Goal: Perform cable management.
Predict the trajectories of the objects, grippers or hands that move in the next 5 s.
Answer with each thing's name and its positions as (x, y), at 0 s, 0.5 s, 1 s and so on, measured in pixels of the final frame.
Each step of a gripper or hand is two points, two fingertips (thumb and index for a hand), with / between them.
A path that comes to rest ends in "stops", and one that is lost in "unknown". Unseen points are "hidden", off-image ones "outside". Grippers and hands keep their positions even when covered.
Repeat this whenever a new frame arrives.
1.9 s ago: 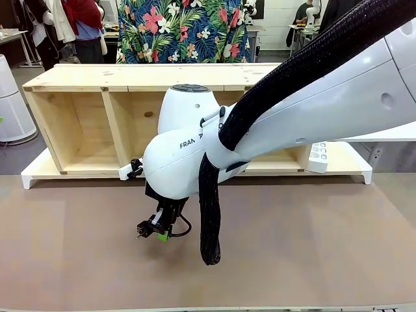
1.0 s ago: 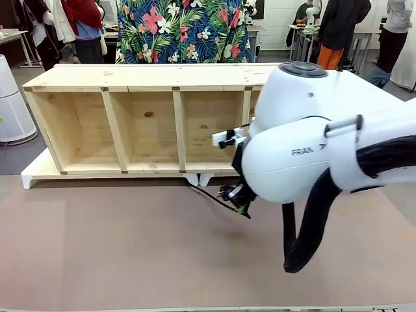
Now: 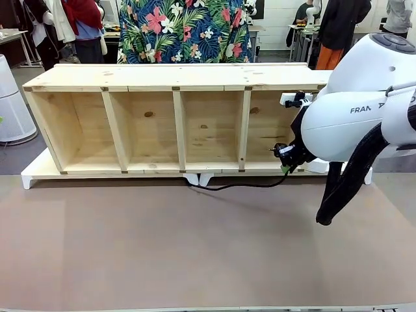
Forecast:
black power cable with plug: (248, 185) (248, 186) (249, 186) (258, 183) (266, 179) (278, 179) (286, 175) (288, 165) (283, 164) (278, 163) (276, 163)
human hand: outside outside outside outside outside (319, 117)/(318, 123) (322, 113)/(320, 120) (326, 110)/(324, 117) (327, 115)/(328, 122) (327, 121)/(331, 126) (326, 124)/(330, 130)
robot's right gripper: (288, 170)/(284, 171) (288, 172)/(283, 172) (287, 171)/(283, 172) (291, 170)/(286, 171) (314, 165)/(309, 165) (338, 161)/(333, 161) (361, 157)/(355, 157) (364, 136)/(359, 135) (350, 124)/(346, 124) (346, 120)/(341, 120) (342, 118)/(337, 118)

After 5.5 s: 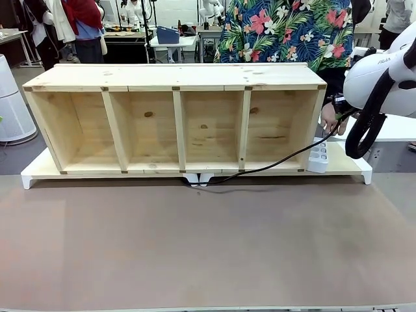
black power cable with plug: (275, 163) (274, 165) (271, 175) (270, 167) (270, 165) (272, 166) (284, 171) (301, 185) (316, 182) (316, 198) (313, 192)
human hand: (322, 126)/(327, 133) (320, 128)/(321, 136) (328, 125)/(322, 131) (324, 124)/(320, 131) (324, 127)/(323, 134) (326, 131)/(330, 137) (338, 130)/(347, 139) (362, 130)/(373, 136) (394, 131)/(405, 136) (401, 124)/(412, 130) (388, 110)/(398, 117)
robot's right gripper: (341, 118)/(337, 118) (341, 118)/(337, 118) (346, 118)/(332, 117) (356, 115)/(328, 114) stops

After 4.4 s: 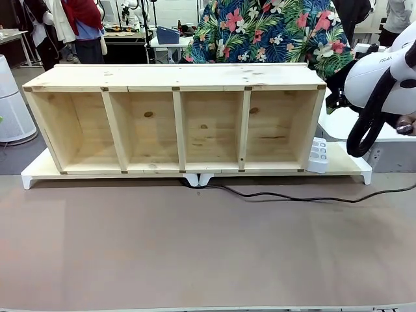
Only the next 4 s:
black power cable with plug: (317, 199) (314, 193) (311, 188) (307, 185) (302, 184) (299, 183) stops
human hand: (403, 127)/(415, 133) (391, 113)/(401, 119) (378, 99)/(387, 106) (348, 90)/(358, 98) (319, 120)/(317, 128) (317, 136)/(320, 143) (317, 135)/(320, 144) (316, 136)/(318, 145) (315, 139)/(324, 146)

